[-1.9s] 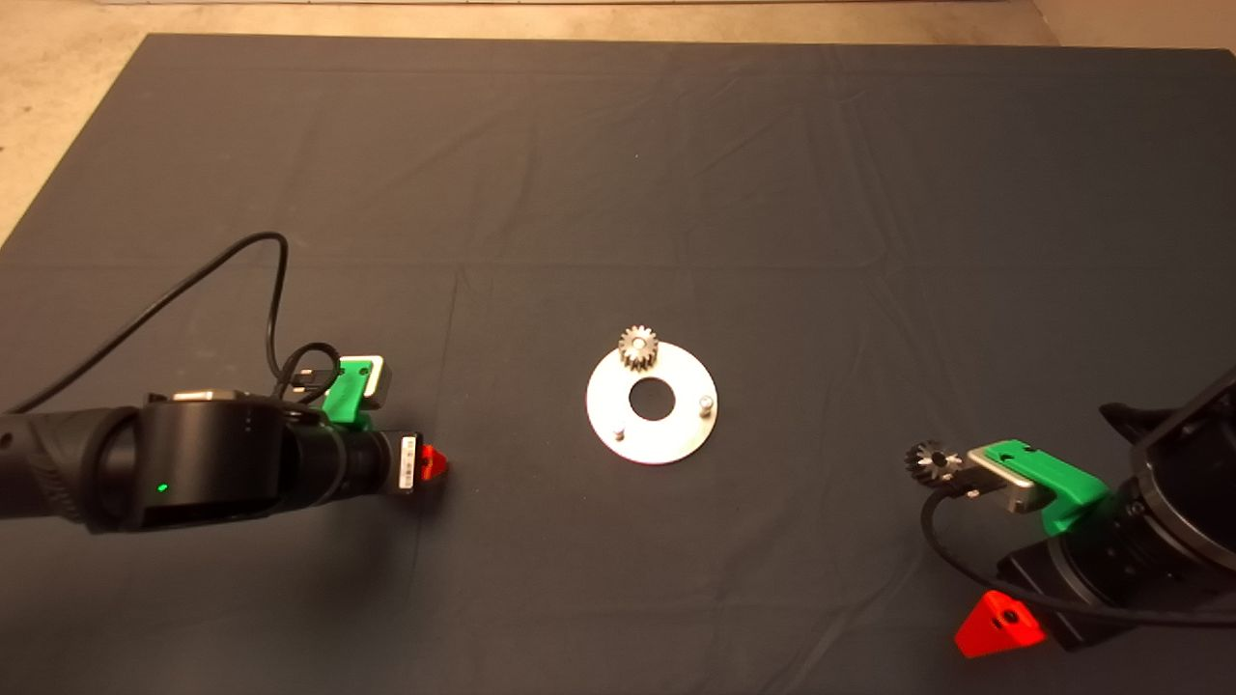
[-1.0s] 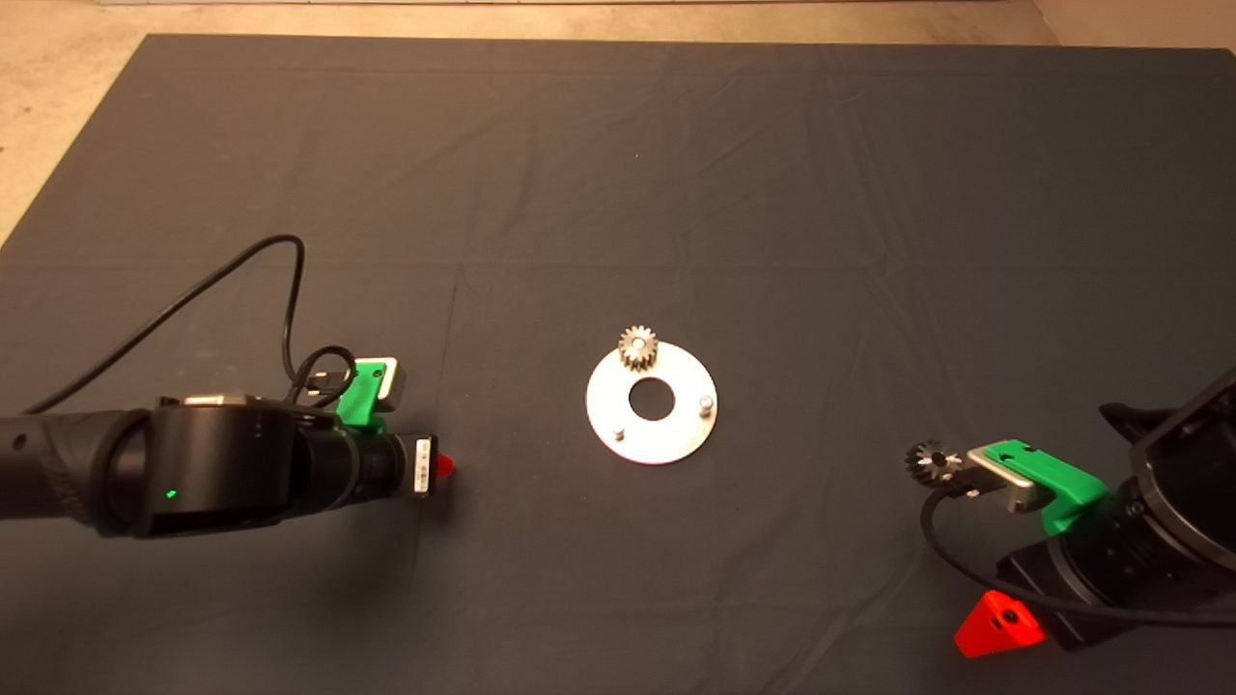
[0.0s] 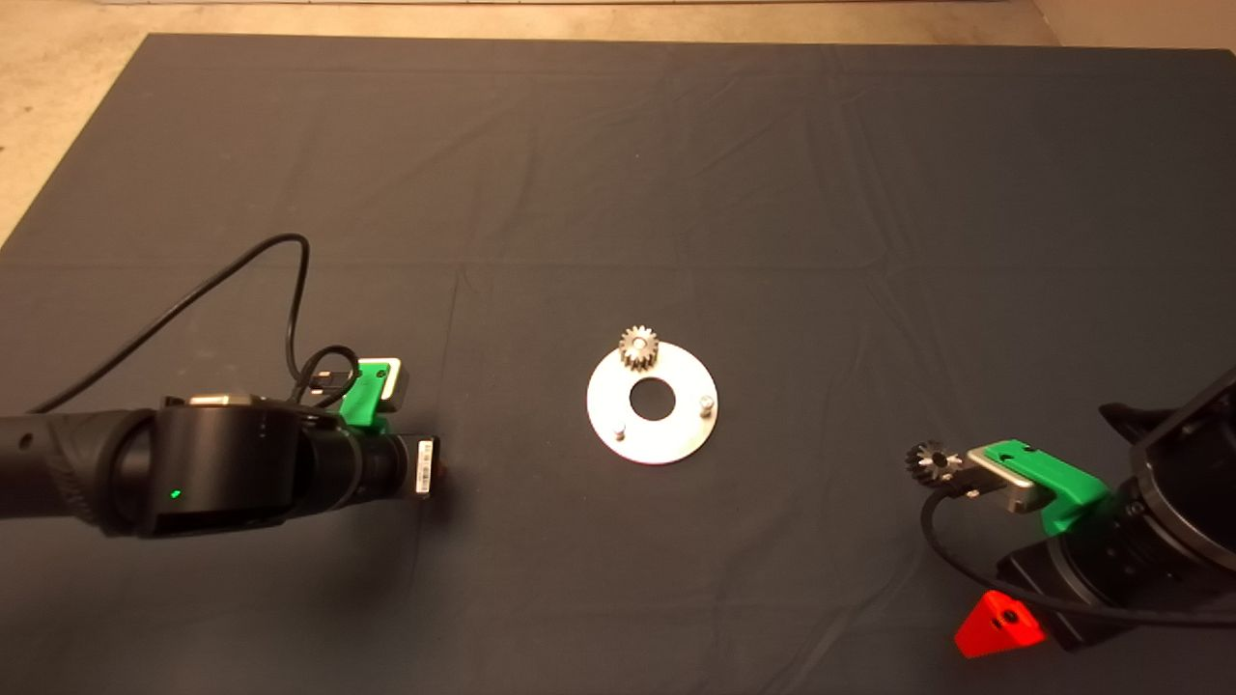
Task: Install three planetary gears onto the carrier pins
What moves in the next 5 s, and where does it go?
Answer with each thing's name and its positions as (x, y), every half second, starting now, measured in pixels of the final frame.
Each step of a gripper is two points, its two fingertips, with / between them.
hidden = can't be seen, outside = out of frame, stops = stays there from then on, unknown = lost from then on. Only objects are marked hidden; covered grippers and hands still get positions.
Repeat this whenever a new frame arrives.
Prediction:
robot's left gripper: (392, 463)/(431, 461) (395, 463)/(427, 461) (397, 463)/(426, 462) (426, 451)/(454, 450) (488, 464)/(516, 465) (558, 464)/(585, 464) (572, 414)/(599, 415) (575, 405)/(601, 414) (577, 415)/(602, 428) (590, 405)/(613, 419) (595, 406)/(618, 420)

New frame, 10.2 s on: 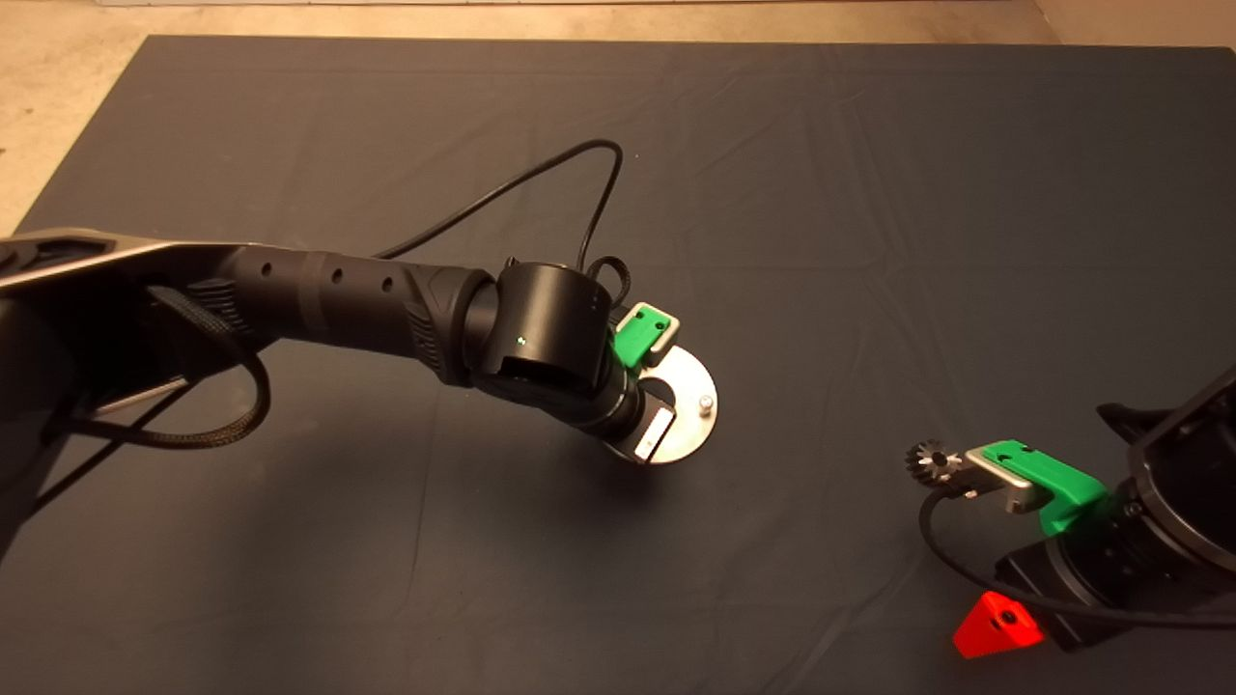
robot's left gripper: (610, 412)/(633, 425) (604, 412)/(627, 424) (595, 416)/(617, 429) (604, 417)/(626, 430) (603, 418)/(625, 430) (600, 417)/(626, 432) (597, 418)/(630, 436) (603, 432)/(652, 451) (525, 490)/(590, 504) (352, 541)/(438, 535) (353, 561)/(452, 564)
robot's right gripper: (964, 641)/(1063, 607) (964, 641)/(1063, 607) (964, 641)/(1063, 607) (964, 641)/(1063, 606) (964, 641)/(1063, 606) (964, 641)/(1063, 607) (964, 641)/(1063, 607) (964, 641)/(1063, 607) (975, 619)/(1071, 582) (1005, 595)/(1059, 519) (1046, 582)/(1082, 496)

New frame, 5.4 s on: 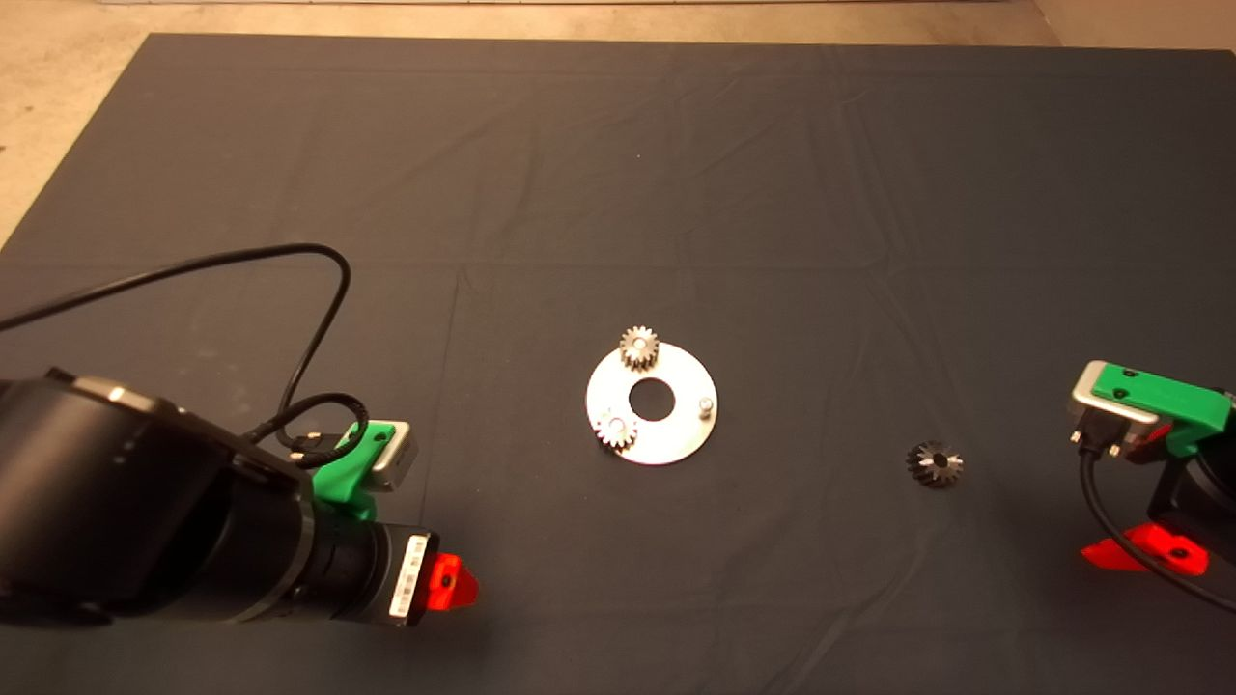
robot's left gripper: (351, 576)/(460, 581) (327, 588)/(443, 587) (301, 602)/(420, 597) (277, 616)/(398, 617) (248, 618)/(370, 622) (242, 625)/(363, 635) stops
robot's right gripper: (1091, 553)/(1131, 470) (1089, 548)/(1130, 465) (1083, 546)/(1134, 471) (957, 505)/(1003, 439) (926, 501)/(971, 437) (908, 494)/(953, 430) (906, 496)/(954, 434) (910, 484)/(962, 428) (909, 482)/(963, 429) (912, 480)/(960, 433) (913, 488)/(959, 448)

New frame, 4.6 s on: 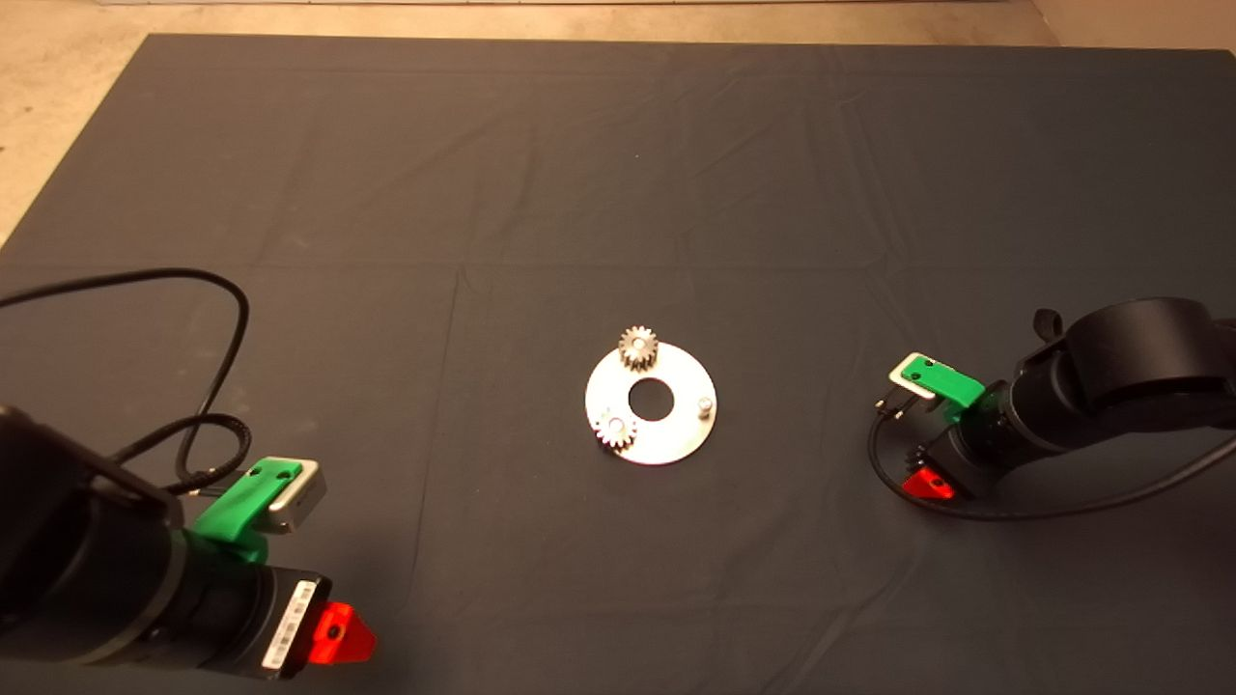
dark metal toothed gear: (935, 463) (935, 463) (935, 463) (935, 463) (935, 463) (935, 463) (926, 460) (925, 404) (862, 381) (786, 385) (742, 392)
robot's right gripper: (912, 481)/(960, 435) (915, 489)/(959, 450) (918, 488)/(956, 455) (923, 481)/(956, 454) (926, 479)/(952, 457) (927, 478)/(951, 459) (925, 477)/(947, 458) (918, 431)/(941, 413) (864, 395)/(887, 377) (791, 397)/(812, 377) (743, 399)/(763, 377)

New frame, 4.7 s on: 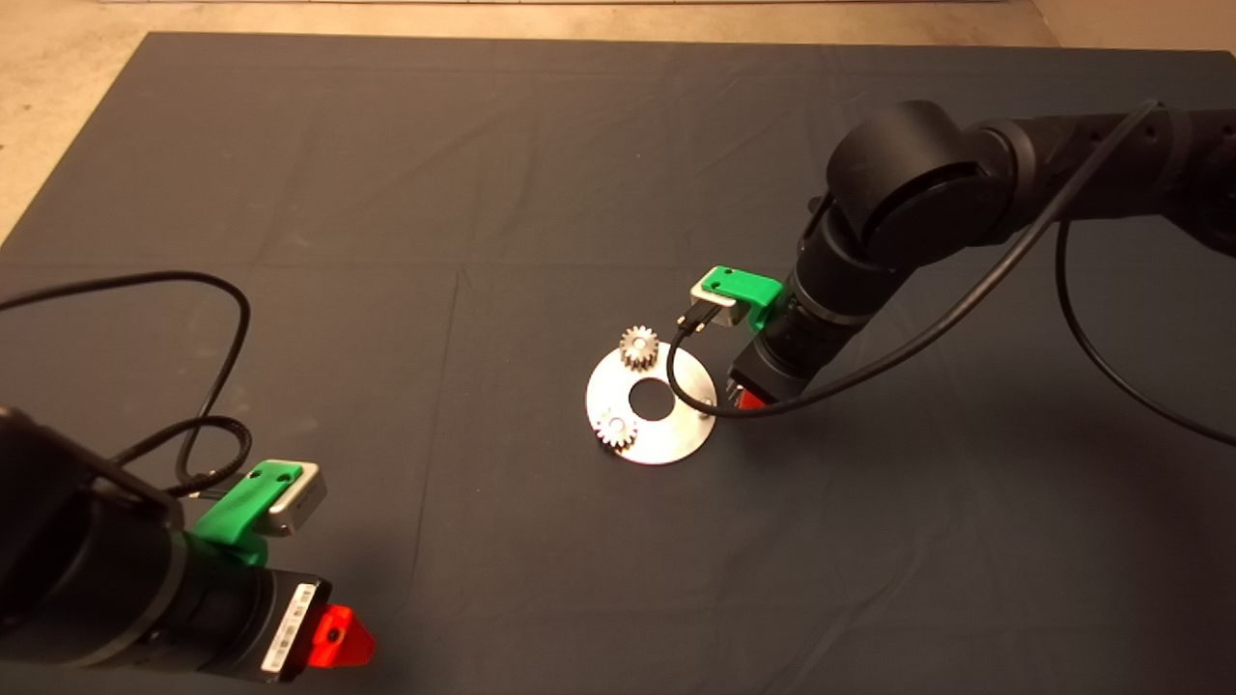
dark metal toothed gear: (749, 388) (736, 395) (722, 402) (715, 389) (710, 387) (707, 390) (707, 401) (707, 408) (707, 403) stops
robot's right gripper: (756, 402)/(776, 380) (731, 409)/(751, 386) (723, 411)/(739, 386) (718, 396)/(729, 369) (710, 394)/(719, 365) (708, 395)/(714, 365) (708, 410)/(712, 380) (707, 423)/(711, 393) (707, 422)/(711, 393) (708, 407)/(712, 377) (710, 404)/(712, 373)

